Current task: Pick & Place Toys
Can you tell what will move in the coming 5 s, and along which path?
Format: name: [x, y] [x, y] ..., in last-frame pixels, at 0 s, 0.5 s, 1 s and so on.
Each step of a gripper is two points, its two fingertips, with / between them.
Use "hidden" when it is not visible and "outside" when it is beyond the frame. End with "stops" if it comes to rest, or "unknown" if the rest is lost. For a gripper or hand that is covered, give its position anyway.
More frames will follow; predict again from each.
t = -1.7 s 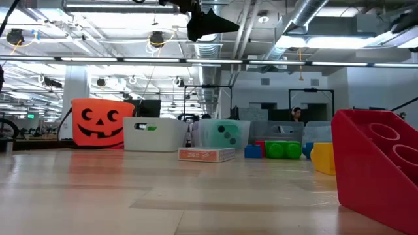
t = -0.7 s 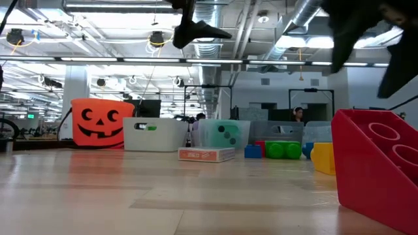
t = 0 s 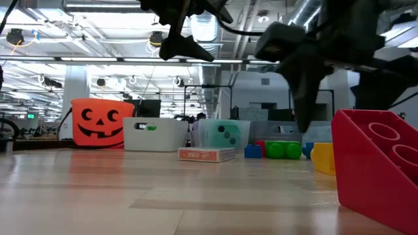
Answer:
yellow toy block: [326, 159] [326, 159] [327, 159] [339, 159] [335, 158] [333, 154] [333, 154] [333, 154] [333, 154] stops
robot's right gripper: [304, 132]/[355, 142] [312, 141]/[364, 146] [308, 143]/[358, 147] [337, 147]/[387, 145] [315, 153]/[362, 156] [355, 159]/[357, 159] [342, 102]/[348, 104] [320, 115]/[348, 116] [319, 151]/[353, 144] [323, 146]/[331, 144] [325, 146]/[329, 146]

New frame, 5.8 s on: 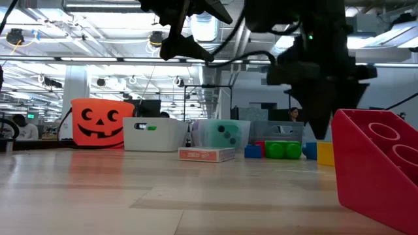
yellow toy block: [333, 154] [330, 154] [324, 129] [282, 94] [240, 78] [227, 85] [199, 77] [172, 70] hidden hidden hidden
robot's left gripper: [213, 60]/[230, 24] [213, 60]/[230, 24] [213, 60]/[230, 24] [179, 12]/outside [144, 4]/outside [153, 32]/[161, 17] [150, 28]/[161, 8] [142, 8]/outside [145, 5]/outside [157, 10]/outside [194, 22]/outside
robot's right gripper: [319, 138]/[339, 133] [320, 158]/[342, 155] [323, 147]/[335, 145] [271, 81]/[283, 82] [227, 76]/[236, 78] [238, 91]/[244, 91] [189, 61]/[195, 66] [164, 60]/[169, 69] [157, 52]/[165, 69] outside/[196, 4] outside

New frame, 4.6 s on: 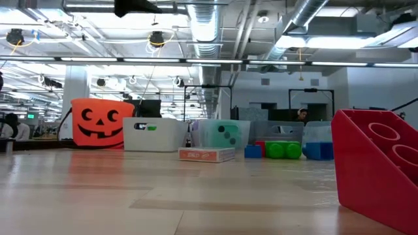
light blue toy block: [319, 151] [319, 151] [319, 151] [319, 151] [319, 151] [317, 151] [311, 151] [313, 151] [315, 148] [305, 110] [292, 60]
robot's left gripper: [162, 12]/outside [204, 19]/outside outside outside outside outside outside outside outside outside outside
robot's right gripper: outside [280, 0]/[307, 14] [286, 45]/[307, 45] [312, 78]/[333, 87] [322, 118]/[346, 126] [311, 151]/[336, 154] [306, 157]/[331, 160] [297, 153]/[324, 158] [307, 155]/[317, 157] [311, 137]/[321, 140] outside

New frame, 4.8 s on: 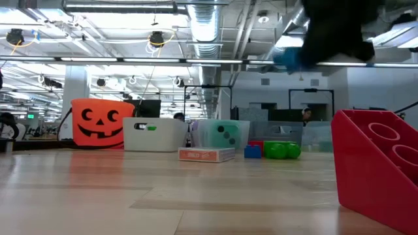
light blue toy block: [292, 60] hidden hidden hidden hidden hidden hidden hidden [223, 145] stops
green toy block: [282, 150] [282, 150] [282, 150] [282, 150] [282, 150] [282, 150] [282, 150] [297, 150] [319, 151] stops
dark blue toy block: [253, 151] [253, 151] [253, 151] [253, 151] [253, 151] [253, 151] [253, 151] [256, 151] [261, 151] stops
small red toy block: [261, 149] [261, 149] [261, 149] [261, 149] [261, 149] [261, 149] [261, 149] [265, 149] [270, 149] stops
robot's right gripper: [298, 64]/[304, 72] outside outside outside outside outside outside outside outside outside outside/[202, 5]

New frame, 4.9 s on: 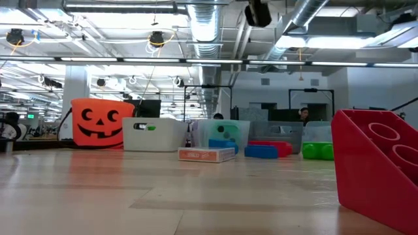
robot's right gripper: outside [234, 13]/[238, 19] [272, 49]/[277, 53] [256, 64]/[263, 83] [229, 102]/[241, 109] [225, 129]/[237, 133] [213, 152]/[224, 152] [200, 123]/[202, 124] [198, 105]/[201, 107] [216, 131]/[223, 133] [214, 132]/[221, 131]

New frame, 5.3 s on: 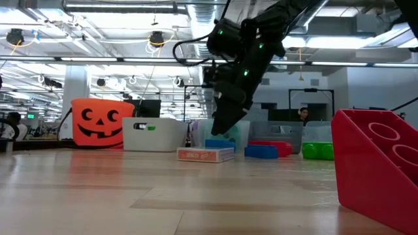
light blue toy block: [220, 147] [221, 147] [215, 133] [194, 97] hidden hidden hidden [167, 43] [134, 90] [58, 140] [3, 145]
robot's left gripper: outside outside outside outside outside outside [160, 2]/outside [165, 3]/outside outside outside [75, 59]/[56, 47]
robot's right gripper: [213, 134]/[220, 133] [219, 147]/[226, 145] [219, 146]/[223, 145] [191, 92]/[197, 96] [172, 21]/[178, 27] outside outside outside outside [187, 9]/[192, 14] [192, 16]/[197, 21]

